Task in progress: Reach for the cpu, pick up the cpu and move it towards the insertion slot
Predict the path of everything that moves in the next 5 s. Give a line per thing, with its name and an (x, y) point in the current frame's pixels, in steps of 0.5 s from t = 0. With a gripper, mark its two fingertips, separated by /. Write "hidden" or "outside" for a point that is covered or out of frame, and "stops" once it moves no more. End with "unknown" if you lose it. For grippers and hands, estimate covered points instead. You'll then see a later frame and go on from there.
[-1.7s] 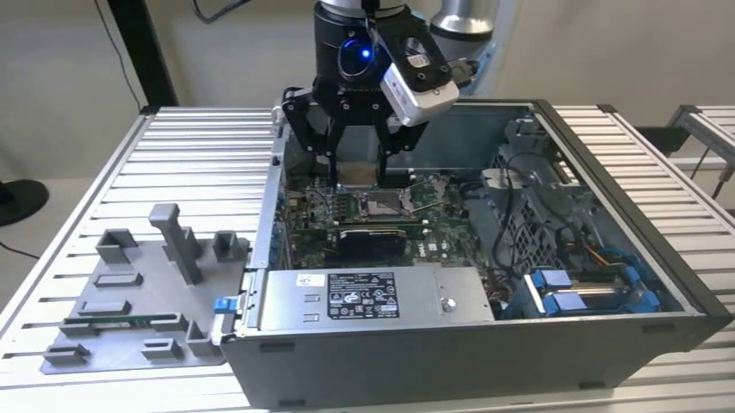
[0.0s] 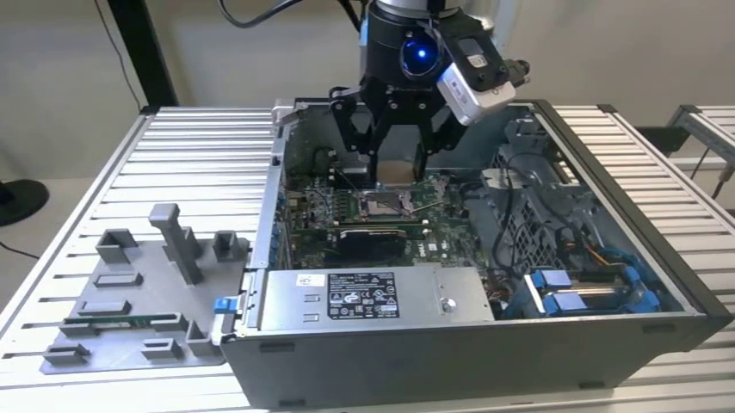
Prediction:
CPU chip: (395, 173) (403, 173) (410, 173) (418, 172) (419, 172) (419, 172) (418, 169) (417, 165) (415, 162) (414, 158) (411, 154)
gripper: (395, 186)/(395, 186) (405, 186)/(405, 186) (413, 186)/(413, 186) (417, 186)/(417, 186) (418, 186)/(418, 186) (418, 186)/(418, 186) (418, 185)/(418, 185) (416, 181)/(416, 181) (415, 176)/(415, 176) (413, 171)/(413, 171) (411, 166)/(411, 166)

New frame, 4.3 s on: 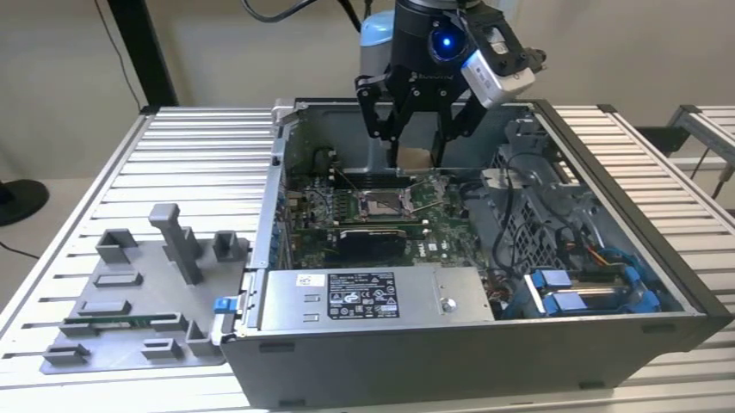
CPU chip: (415, 159) (412, 155) (410, 151) (408, 147) (405, 143) (403, 138) (400, 134) (397, 131) (397, 129) (396, 126) (396, 122)
gripper: (414, 173)/(414, 173) (412, 168)/(412, 168) (411, 164)/(411, 164) (408, 158)/(408, 158) (406, 153)/(406, 153) (402, 148)/(402, 148) (400, 143)/(400, 143) (398, 140)/(398, 140) (397, 138)/(397, 138) (395, 133)/(395, 133) (393, 127)/(393, 127)

